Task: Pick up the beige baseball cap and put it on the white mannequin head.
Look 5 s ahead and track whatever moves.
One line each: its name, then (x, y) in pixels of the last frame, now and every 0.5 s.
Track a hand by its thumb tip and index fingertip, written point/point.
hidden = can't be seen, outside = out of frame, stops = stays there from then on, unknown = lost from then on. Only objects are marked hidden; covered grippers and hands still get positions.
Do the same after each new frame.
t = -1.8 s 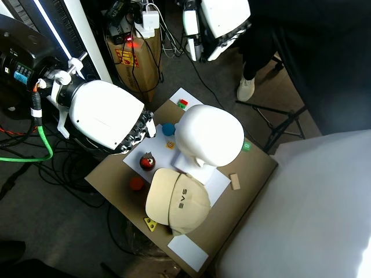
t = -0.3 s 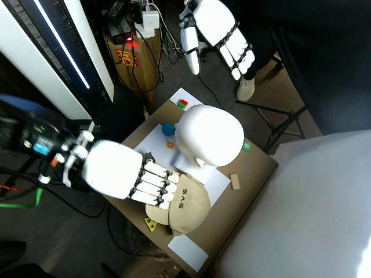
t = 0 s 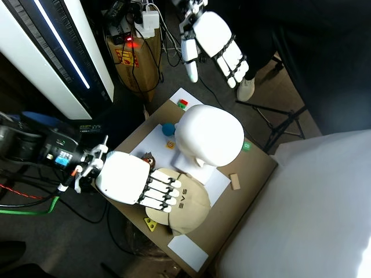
beige baseball cap: (178, 201) (178, 201) (181, 202) (182, 203) (182, 203) (182, 204) (181, 204) (183, 210) (190, 206) (198, 203) (216, 200)
left robot hand: (153, 178)/(181, 184) (161, 185)/(185, 189) (171, 194)/(193, 199) (173, 195)/(194, 200) (173, 195)/(194, 200) (175, 196)/(191, 199) (179, 198)/(186, 199) (191, 209)/(200, 211) (206, 203)/(216, 205) (220, 197)/(233, 199) (246, 190)/(261, 193)
right robot hand: (194, 82)/(232, 87) (190, 88)/(227, 96) (186, 95)/(222, 105) (184, 95)/(219, 106) (183, 93)/(218, 104) (183, 92)/(218, 102) (183, 90)/(217, 100) (184, 90)/(219, 98) (183, 89)/(217, 98) stops

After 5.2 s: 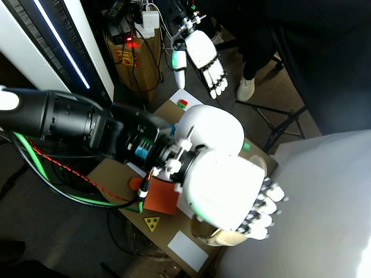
beige baseball cap: (228, 200) (234, 181) (246, 154) (230, 136) (214, 128) (209, 126) (201, 124) (197, 124) stops
left robot hand: (264, 186)/(279, 191) (261, 142)/(277, 139) (253, 90)/(270, 80) (227, 76)/(241, 68) (196, 87)/(206, 85) (184, 89)/(195, 87) (171, 92)/(181, 91) (163, 97)/(175, 97) (154, 102)/(173, 104) (149, 104)/(172, 108) (151, 108)/(170, 112)
right robot hand: (181, 89)/(214, 98) (181, 90)/(216, 98) (192, 92)/(229, 100) (199, 90)/(235, 100) (206, 88)/(242, 95) (206, 87)/(241, 94) (204, 87)/(239, 94) (204, 87)/(239, 94) (207, 86)/(242, 92) (208, 79)/(241, 85) (199, 69)/(226, 75)

